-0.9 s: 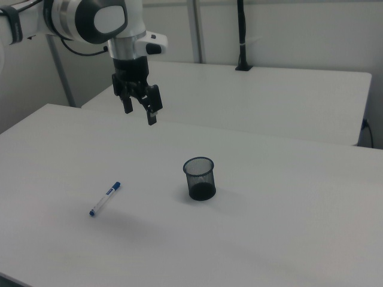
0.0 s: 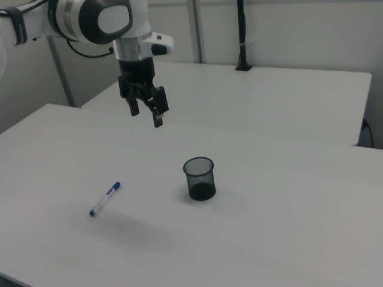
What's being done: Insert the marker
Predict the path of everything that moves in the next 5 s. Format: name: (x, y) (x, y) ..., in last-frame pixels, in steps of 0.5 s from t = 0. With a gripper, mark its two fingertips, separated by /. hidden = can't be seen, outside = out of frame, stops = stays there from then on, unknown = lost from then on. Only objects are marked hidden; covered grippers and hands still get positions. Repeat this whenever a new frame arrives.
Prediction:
blue and white marker: (105, 199) (105, 199) (105, 199) (105, 199) (105, 199) (105, 198) (104, 198) (104, 197) (115, 171) (149, 146) (181, 129)
gripper: (159, 126)/(138, 115) (160, 132)/(138, 123) (149, 144)/(129, 136) (135, 171)/(115, 164) (121, 187)/(102, 182) (120, 191)/(107, 188) (116, 190)/(110, 189) (115, 189)/(111, 188) (125, 164)/(122, 163) (159, 121)/(155, 120) (198, 111)/(194, 109)

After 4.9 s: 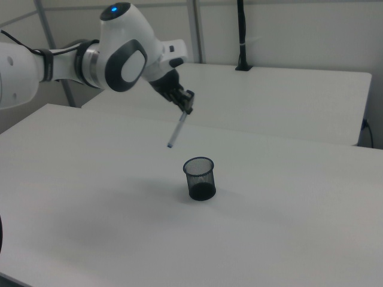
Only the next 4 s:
blue and white marker: (179, 127) (189, 135) (199, 144) (206, 153) (203, 163) (201, 172) stops
gripper: (192, 111)/(188, 110) (212, 114)/(208, 113) (220, 125)/(216, 123) (216, 140)/(213, 138) (215, 146)/(211, 144) (218, 147)/(207, 143) (204, 145)/(187, 138) (143, 134)/(121, 127) (144, 134)/(122, 126)

